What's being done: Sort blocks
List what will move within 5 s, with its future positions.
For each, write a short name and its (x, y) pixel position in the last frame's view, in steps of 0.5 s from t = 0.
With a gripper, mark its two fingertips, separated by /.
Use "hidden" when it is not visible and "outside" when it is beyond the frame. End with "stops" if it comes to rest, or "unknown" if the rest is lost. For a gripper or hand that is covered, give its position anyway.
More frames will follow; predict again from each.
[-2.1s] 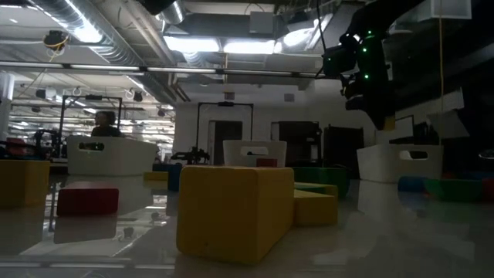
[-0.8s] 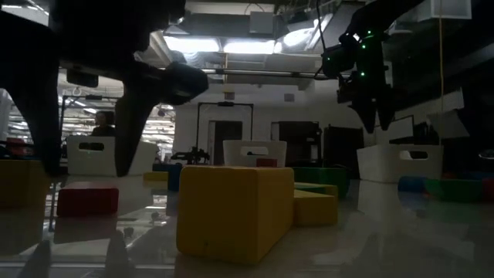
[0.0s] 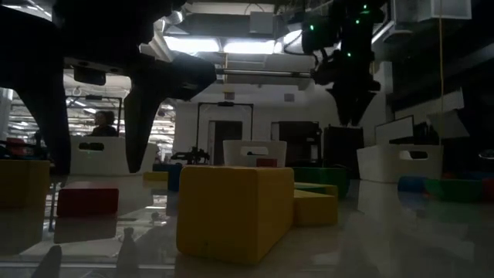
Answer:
flat red block: (88, 199) (88, 199) (88, 199) (98, 182) hidden hidden hidden hidden hidden hidden hidden
large yellow block: (235, 212) (235, 212) (235, 212) (235, 212) (235, 212) (235, 212) (235, 212) (235, 212) (235, 212) (210, 206) (193, 202)
robot's left gripper: (133, 168)/(72, 171) (131, 168)/(69, 170) (123, 202)/(58, 209) (113, 195)/(74, 198) (108, 90)/(75, 81) outside outside stops
robot's right gripper: (342, 122)/(352, 122) (320, 96)/(323, 102) (337, 58)/(330, 76) (331, 27)/(323, 51) (323, 8)/(307, 41) outside/(258, 18) (307, 99)/(248, 102) (298, 100)/(228, 105) (297, 124)/(222, 119) (289, 209)/(222, 181) (266, 193)/(216, 177)

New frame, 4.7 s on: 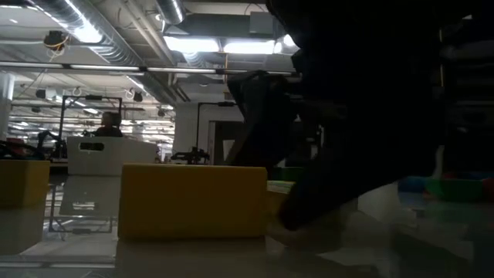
large yellow block: (193, 202) (193, 202) (184, 200) (182, 200) (186, 116) (224, 53) (286, 59) (334, 86) (370, 86) (392, 123) (384, 134)
robot's left gripper: outside outside outside outside outside outside (145, 59)/(127, 59) (173, 95)/(164, 96) (187, 103)/(184, 104) (191, 103)/(192, 103) (165, 128)/(170, 129)
robot's right gripper: (278, 204)/(217, 178) (263, 189)/(217, 179) (242, 183)/(211, 174) (212, 194)/(192, 181) (196, 112)/(187, 118) (246, 33)/(239, 42) (301, 56)/(300, 56) (337, 77)/(337, 75) (376, 79)/(379, 78) (395, 117)/(399, 114) (388, 130)/(391, 126)

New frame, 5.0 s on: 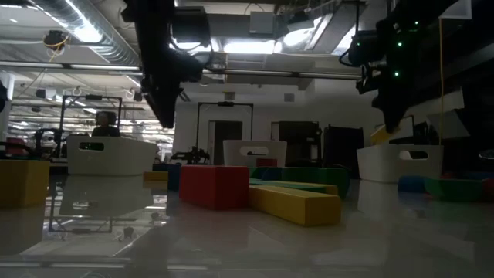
small blue block: (164, 171) (164, 171) (164, 171) (164, 171) (164, 171) (172, 165) (180, 158) (196, 134) (230, 122) (250, 119) hidden
robot's left gripper: (165, 128)/(170, 129) (162, 138)/(174, 138) (152, 151)/(166, 152) (156, 151)/(171, 151) (159, 160)/(174, 161) (158, 172)/(172, 174) (169, 169)/(177, 170) (199, 137)/(206, 134) (250, 102)/(256, 97) (247, 123)/(256, 122) (243, 125)/(253, 122)
robot's right gripper: (388, 130)/(391, 126) (388, 130)/(392, 125) (388, 129)/(392, 125) (385, 132)/(392, 126) (383, 135)/(391, 128) (381, 134)/(389, 128) (374, 135)/(383, 133) (357, 127)/(365, 132) (330, 103)/(331, 115) (326, 109)/(318, 118) (326, 156)/(306, 151)

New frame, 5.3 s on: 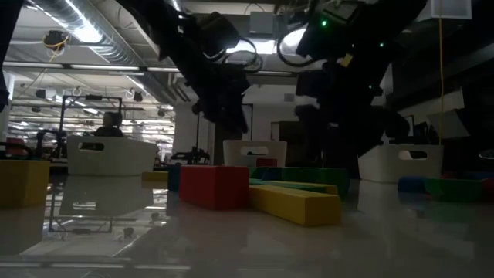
large red block: (214, 188) (210, 188) (206, 188) (202, 188) stops
yellow cylinder block: hidden hidden hidden hidden (309, 149) (330, 126) (357, 126) (372, 127) (380, 133) hidden hidden
robot's left gripper: (235, 132)/(245, 131) (230, 137)/(239, 137) (218, 144)/(224, 144) (204, 148)/(209, 149) (187, 153)/(192, 154) (188, 153)/(193, 154) (191, 152)/(197, 153) (191, 152)/(197, 153) (190, 152)/(196, 153) (190, 152)/(196, 152) (193, 151)/(202, 150)
robot's right gripper: (326, 173)/(303, 164) (331, 190)/(308, 180) (327, 188)/(316, 185) (328, 187)/(316, 183) (326, 152)/(314, 151) (349, 122)/(337, 120) (379, 120)/(370, 119) (385, 122)/(379, 119) (402, 127)/(401, 125) (392, 134)/(394, 131) (389, 135)/(392, 131)

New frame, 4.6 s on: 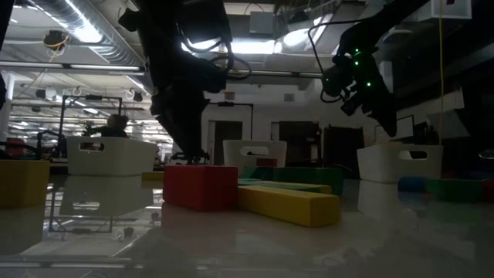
robot's left gripper: (189, 152)/(197, 152) (194, 151)/(204, 150) (210, 146)/(228, 144) (205, 164)/(224, 163) (205, 166)/(224, 164) (204, 167)/(223, 166) (203, 168)/(220, 168) (202, 171)/(216, 171) (205, 169)/(214, 170) (217, 131)/(225, 128) (215, 52)/(220, 42)
robot's right gripper: (392, 134)/(394, 131) (389, 135)/(392, 131) (388, 135)/(391, 132) (384, 136)/(388, 133) (382, 137)/(386, 134) (382, 137)/(386, 134) (381, 137)/(386, 134) (381, 137)/(386, 134) (371, 135)/(375, 136) (338, 130)/(335, 133) (244, 53)/(234, 69)

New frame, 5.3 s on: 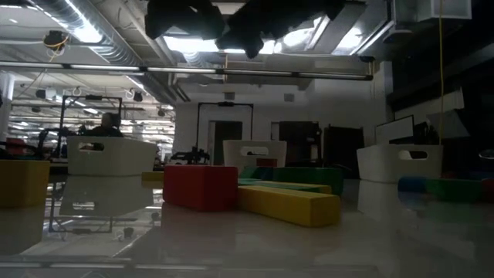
green block: (202, 22) (205, 19) (210, 15) (211, 15) (213, 15) (214, 15) (214, 15) (223, 17) (276, 32) (380, 66) (477, 76)
robot's left gripper: (209, 30)/(212, 16) (206, 20)/(208, 6) (208, 16)/(211, 0) (211, 12)/outside (211, 12)/outside (212, 15)/(213, 1) (212, 15)/(214, 1) (212, 18)/outside outside (175, 32)/(169, 13) (177, 60)/(174, 43)
robot's right gripper: (227, 13)/(216, 36) (215, 3)/(211, 31) outside/(204, 21) outside/(204, 19) outside/(205, 14) outside/(205, 15) outside/(205, 15) outside/(205, 14) (243, 28)/(240, 47) (401, 48)/(393, 73) outside

